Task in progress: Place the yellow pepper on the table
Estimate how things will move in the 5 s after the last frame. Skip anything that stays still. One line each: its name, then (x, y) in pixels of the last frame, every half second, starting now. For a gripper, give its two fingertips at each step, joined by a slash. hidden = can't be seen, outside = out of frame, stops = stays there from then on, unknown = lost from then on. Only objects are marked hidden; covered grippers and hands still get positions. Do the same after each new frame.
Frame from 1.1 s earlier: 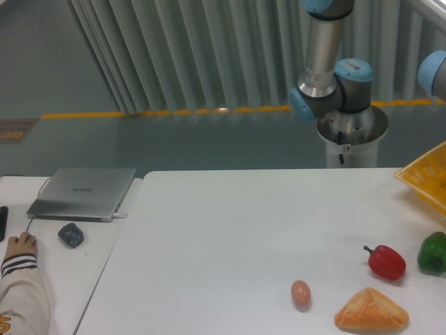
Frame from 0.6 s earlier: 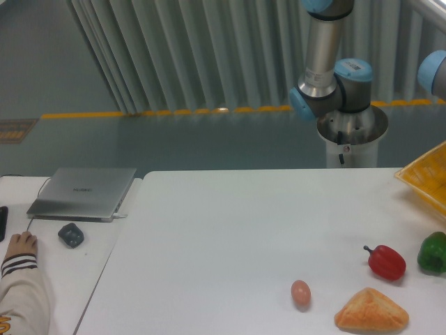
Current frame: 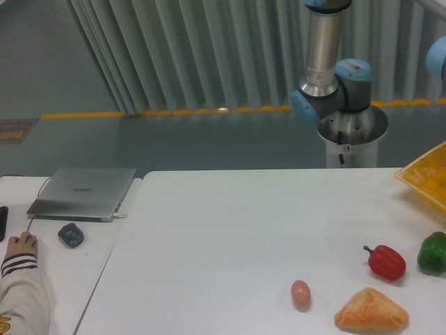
gripper: outside outside outside outside outside outside outside outside outside outside (379, 190)/(373, 189)

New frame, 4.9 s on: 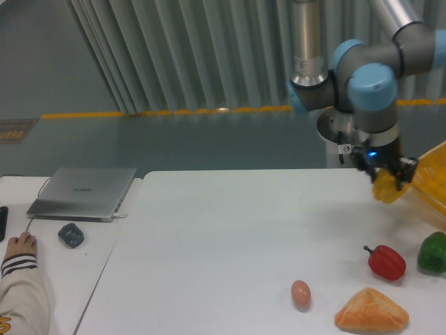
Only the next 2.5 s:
yellow pepper: (389, 185) (357, 217) (351, 236) (354, 238) stops
gripper: (386, 186)/(381, 185) (351, 219)/(346, 217) (365, 231)/(331, 221) (389, 223)/(350, 216) (443, 211)/(404, 194) outside

